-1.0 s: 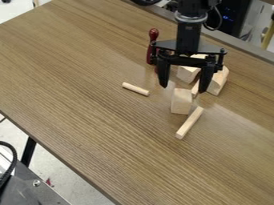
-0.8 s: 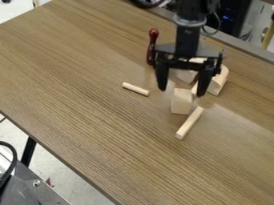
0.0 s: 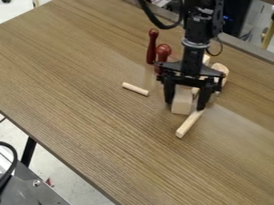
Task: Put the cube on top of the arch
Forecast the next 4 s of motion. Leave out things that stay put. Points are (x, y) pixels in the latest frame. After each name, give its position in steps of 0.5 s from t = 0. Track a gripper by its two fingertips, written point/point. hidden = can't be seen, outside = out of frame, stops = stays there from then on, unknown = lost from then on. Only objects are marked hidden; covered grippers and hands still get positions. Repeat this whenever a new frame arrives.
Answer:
wooden cube: (182, 101) (190, 94) (197, 81) (197, 71) (192, 58) (193, 51) (194, 52) (196, 52) (197, 53)
black robot gripper: (169, 104)/(200, 110) (177, 95)/(201, 101) (185, 79)/(208, 88) (186, 69)/(208, 79) (182, 56)/(203, 65) (182, 50)/(204, 59) (182, 50)/(206, 59) (182, 51)/(208, 60) (182, 51)/(209, 61)

